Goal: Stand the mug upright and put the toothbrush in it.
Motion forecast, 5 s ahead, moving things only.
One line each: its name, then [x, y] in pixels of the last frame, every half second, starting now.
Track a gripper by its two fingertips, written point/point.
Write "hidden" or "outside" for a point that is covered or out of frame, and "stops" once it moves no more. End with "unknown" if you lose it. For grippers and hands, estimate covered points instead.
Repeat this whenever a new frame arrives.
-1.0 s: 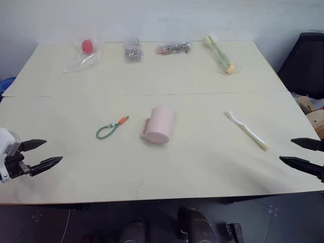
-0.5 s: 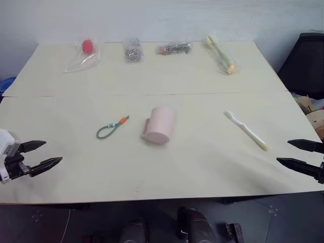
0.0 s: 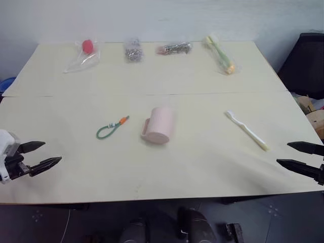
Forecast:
green cable loop with orange tip: [112, 128] [113, 128] [114, 127] [116, 126] [72, 125] [30, 147] [32, 146] [27, 148] [30, 145] [33, 143] [33, 143]
pink mug: [159, 125] [160, 125] [161, 125] [162, 125] [154, 126] [161, 125] [161, 125] [159, 125] [160, 125] [168, 125] [169, 122]
left gripper: [46, 143]/[62, 157] [62, 122]/[77, 137] [93, 114]/[105, 129] [111, 120]/[114, 125] [66, 127]/[69, 129] [27, 143]/[28, 146] [46, 110]/[46, 113] [138, 124]/[139, 126] [143, 117]/[145, 119] [156, 123]/[157, 126] [158, 118]/[159, 120]
right gripper: [287, 144]/[276, 160] [274, 142]/[265, 161] [248, 135]/[239, 159] [246, 135]/[238, 159] [228, 133]/[224, 162] [203, 125]/[202, 154] [205, 122]/[201, 149] [206, 118]/[197, 144] [210, 120]/[199, 145] [209, 118]/[198, 144] [209, 118]/[198, 144]

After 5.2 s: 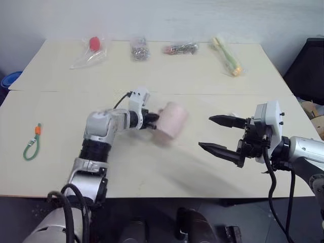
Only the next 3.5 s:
green cable loop with orange tip: [33, 143] [33, 143] [33, 143] [31, 145] [29, 147] [26, 149] [23, 151] [16, 155]
pink mug: [170, 120] [168, 114] [166, 123] [163, 123] [161, 123] [158, 123] [157, 123] [152, 124]
white and pale yellow toothbrush: [250, 133] [250, 133] [250, 133] [249, 132] [247, 131] [242, 128] [172, 81] [149, 100]
left gripper: [158, 115]/[159, 118] [147, 107]/[156, 112] [137, 111]/[154, 120] [136, 110]/[149, 127] [138, 106]/[143, 131] [138, 102]/[138, 133] [112, 98]/[118, 123] [110, 92]/[120, 116]
right gripper: [209, 118]/[198, 144] [208, 116]/[198, 140] [208, 113]/[198, 136] [218, 117]/[211, 133] [230, 122]/[226, 130] [236, 124]/[235, 126] [170, 78]/[167, 80] [150, 86]/[144, 90]

